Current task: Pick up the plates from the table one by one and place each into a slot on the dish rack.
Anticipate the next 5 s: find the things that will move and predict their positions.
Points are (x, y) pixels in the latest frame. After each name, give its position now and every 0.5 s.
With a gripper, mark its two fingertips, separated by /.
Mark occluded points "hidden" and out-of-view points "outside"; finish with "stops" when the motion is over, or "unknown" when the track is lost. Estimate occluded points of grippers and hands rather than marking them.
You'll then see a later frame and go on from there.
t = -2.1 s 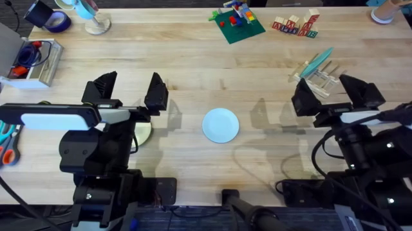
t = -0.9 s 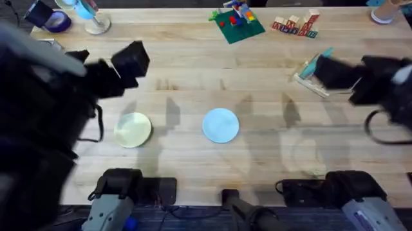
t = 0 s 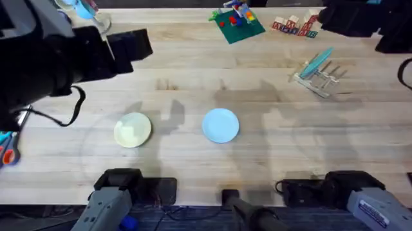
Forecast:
robot's left gripper: (94, 48)/(137, 40) (76, 69)/(112, 51) (94, 99)/(118, 79) (102, 92)/(102, 91) (114, 103)/(114, 103) (111, 110)/(111, 110) (108, 110)/(108, 110) (114, 119)/(114, 119) (109, 125)/(109, 125) (113, 126)/(113, 126) (112, 125)/(112, 125)

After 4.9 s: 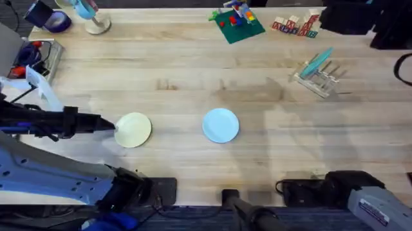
robot's left gripper: (112, 125)/(112, 125) (113, 126)/(113, 126) (120, 121)/(120, 121) (119, 121)/(119, 121) (126, 125)/(126, 125) stops
robot's right gripper: (326, 15)/(367, 18) (326, 15)/(367, 18) (326, 17)/(367, 16) (325, 18)/(368, 15) (325, 18)/(368, 15) (309, 29)/(343, 30) (234, 64)/(254, 69) (188, 84)/(208, 83) (154, 109)/(176, 102) (142, 123)/(166, 114) (136, 120)/(162, 115)

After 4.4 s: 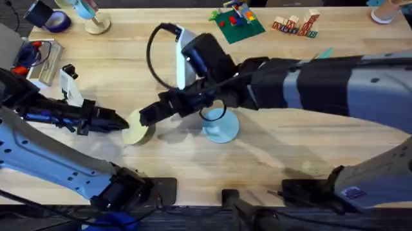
pale yellow plate: (136, 126) (136, 126) (136, 126) (136, 126) (136, 126) (135, 126) (141, 116) (160, 86) (205, 43) (276, 25) (311, 26)
robot's left gripper: (126, 125)/(126, 125) (126, 125)/(126, 125) (126, 125)/(126, 125) (126, 125)/(126, 125) (126, 125)/(126, 125) (126, 124)/(126, 124) (105, 103)/(105, 103) (92, 68)/(92, 68) (89, 42)/(89, 42) outside outside
robot's right gripper: (144, 121)/(167, 113) (136, 123)/(161, 116) (128, 122)/(155, 118) (126, 122)/(153, 120) (143, 120)/(145, 120) (145, 119)/(145, 119) (149, 111)/(149, 111) (168, 82)/(168, 82) (213, 36)/(213, 36) (292, 8)/(292, 8) (382, 8)/(382, 8)

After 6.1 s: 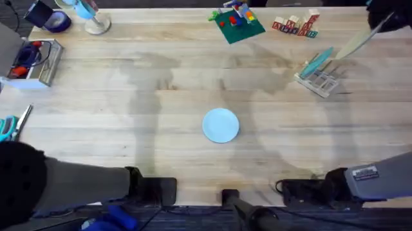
pale yellow plate: (363, 37) (353, 46) (349, 47) (343, 49) (335, 54) (332, 57) (327, 64) (325, 68) stops
robot's right gripper: (381, 26)/(381, 26) (370, 36)/(370, 36) (361, 42)/(361, 42) (353, 45)/(353, 45) (344, 51)/(344, 51) (341, 51)/(345, 52) (340, 51)/(347, 53) (366, 39)/(375, 42) outside/(406, 4) outside outside

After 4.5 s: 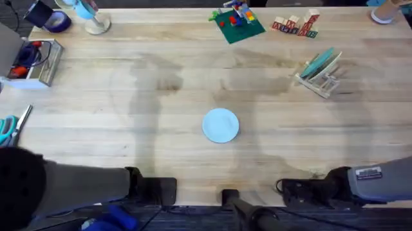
robot's left gripper: outside outside (184, 41)/(184, 41) (209, 73)/(209, 73) (215, 101)/(215, 101) (214, 109)/(214, 109) (213, 115)/(213, 115) (213, 119)/(213, 119) (208, 116)/(208, 116) stops

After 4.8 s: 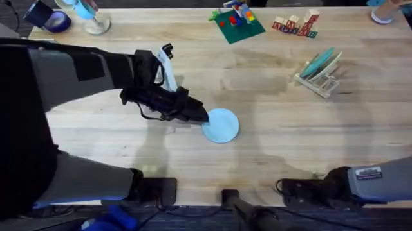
robot's right gripper: outside outside outside outside outside (283, 35)/(317, 51) (278, 91)/(308, 101) (247, 120)/(271, 129) (238, 127)/(261, 137) (231, 125)/(253, 135) (234, 124)/(245, 130)

